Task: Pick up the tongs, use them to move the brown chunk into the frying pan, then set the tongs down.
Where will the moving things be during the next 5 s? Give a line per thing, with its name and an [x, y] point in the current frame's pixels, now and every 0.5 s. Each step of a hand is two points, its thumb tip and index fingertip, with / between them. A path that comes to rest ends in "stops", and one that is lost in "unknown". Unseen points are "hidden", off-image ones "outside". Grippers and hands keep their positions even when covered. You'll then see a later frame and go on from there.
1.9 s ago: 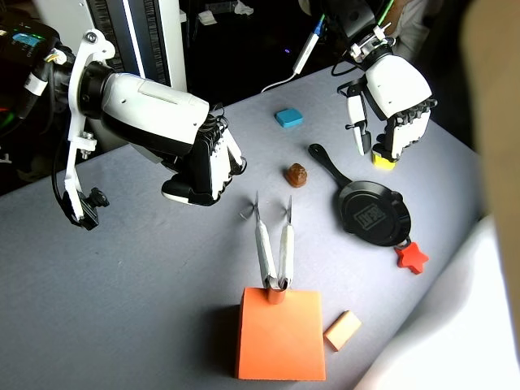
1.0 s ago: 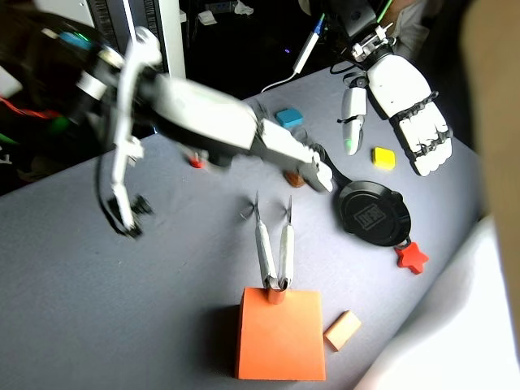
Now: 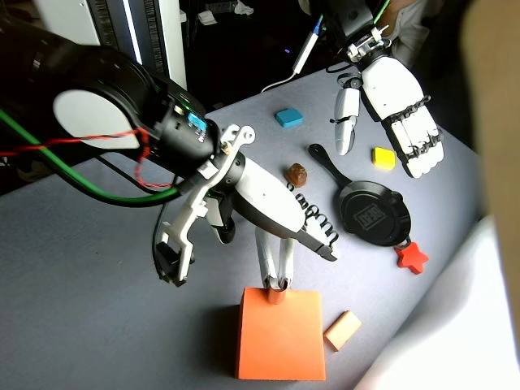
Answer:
white-handled metal tongs: [275, 245] [275, 245] [275, 245] [273, 244] [270, 237] [278, 217] [274, 200] [270, 182] [268, 172] [271, 172] [273, 173]
orange box: [280, 334] [280, 334] [280, 334] [278, 335] [269, 337] [262, 332] stops
left robot hand: [227, 239]/[332, 239] [238, 256]/[342, 262] [240, 266]/[338, 278] [243, 267]/[325, 278] [247, 262]/[301, 268] [252, 245]/[300, 247] [250, 221]/[291, 229] [248, 197]/[283, 211] [247, 182]/[278, 200] stops
right robot hand: [342, 154]/[414, 176] [340, 153]/[411, 175] [343, 152]/[416, 173] [343, 150]/[416, 172] [351, 149]/[421, 169] [354, 148]/[424, 167] [356, 148]/[426, 167] [357, 149]/[427, 167] [359, 149]/[429, 167] [361, 149]/[432, 166] [363, 149]/[434, 166]

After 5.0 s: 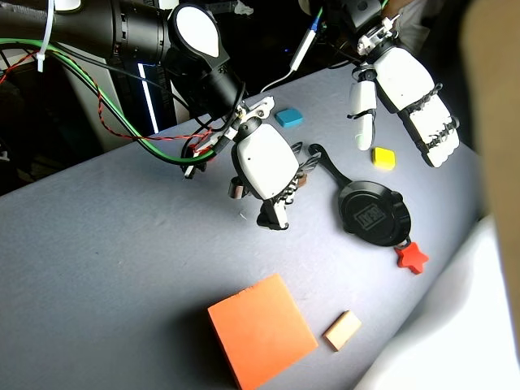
white-handled metal tongs: [273, 173] [270, 180] [266, 184] [264, 188] [271, 184] [272, 180] [274, 183] [300, 192] [327, 202] [332, 209] [334, 208]
brown chunk: [296, 175] [296, 175] [296, 175] [294, 173] [306, 178] [309, 181] [309, 182] [333, 187] [357, 193] [361, 202] [360, 203]
left robot hand: [251, 183]/[280, 201] [249, 190]/[277, 207] [245, 194]/[273, 211] [244, 197]/[266, 213] [246, 188]/[265, 209] [240, 181]/[261, 204] [240, 186]/[265, 206] [270, 196]/[293, 216] [301, 205]/[322, 226] [308, 213]/[329, 235] [308, 212]/[332, 236]
right robot hand: [363, 149]/[434, 166] [363, 149]/[433, 166] [363, 149]/[433, 167] [361, 150]/[430, 168] [360, 151]/[429, 169] [364, 152]/[432, 169] [373, 153]/[439, 170] [380, 153]/[445, 169] [387, 153]/[451, 168] stops

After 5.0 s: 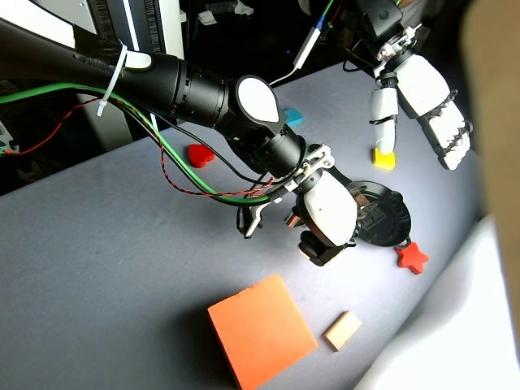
white-handled metal tongs: [334, 208] [339, 206] [339, 203] [342, 197] [314, 192] [266, 188] [240, 203] [232, 212] [231, 214] stops
left robot hand: [308, 212]/[332, 236] [314, 210]/[343, 235] [315, 207]/[349, 234] [318, 202]/[356, 229] [288, 197]/[332, 225] [236, 191]/[284, 221] [210, 205]/[255, 232] [201, 222]/[253, 248] [196, 210]/[248, 238] [191, 198]/[244, 228] [176, 184]/[224, 209]
right robot hand: [385, 153]/[450, 169] [384, 153]/[448, 170] [383, 154]/[448, 170] [383, 154]/[447, 170] [378, 153]/[441, 170] [371, 153]/[434, 171] [347, 149]/[409, 173] [338, 148]/[402, 174] [336, 148]/[397, 175] [334, 148]/[393, 176] [336, 149]/[383, 170]

